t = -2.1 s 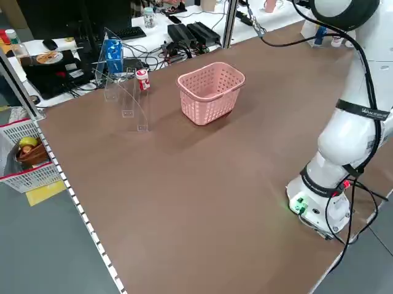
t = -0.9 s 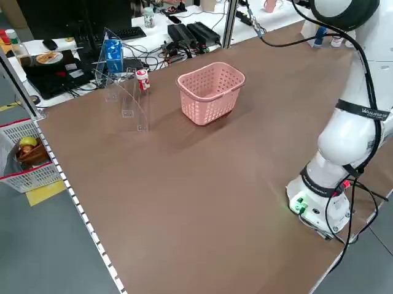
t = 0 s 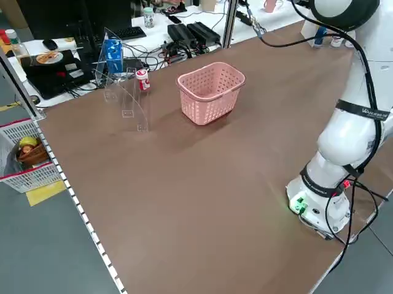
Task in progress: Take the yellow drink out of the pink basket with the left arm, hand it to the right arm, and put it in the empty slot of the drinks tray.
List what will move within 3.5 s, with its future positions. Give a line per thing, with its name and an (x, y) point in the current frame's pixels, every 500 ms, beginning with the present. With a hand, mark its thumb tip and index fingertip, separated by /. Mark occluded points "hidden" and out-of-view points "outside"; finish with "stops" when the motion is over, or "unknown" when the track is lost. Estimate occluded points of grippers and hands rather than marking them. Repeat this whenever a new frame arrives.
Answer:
human hand: outside outside outside (54, 41)/(49, 43) (42, 32)/(40, 36) (30, 24)/(31, 29) outside outside

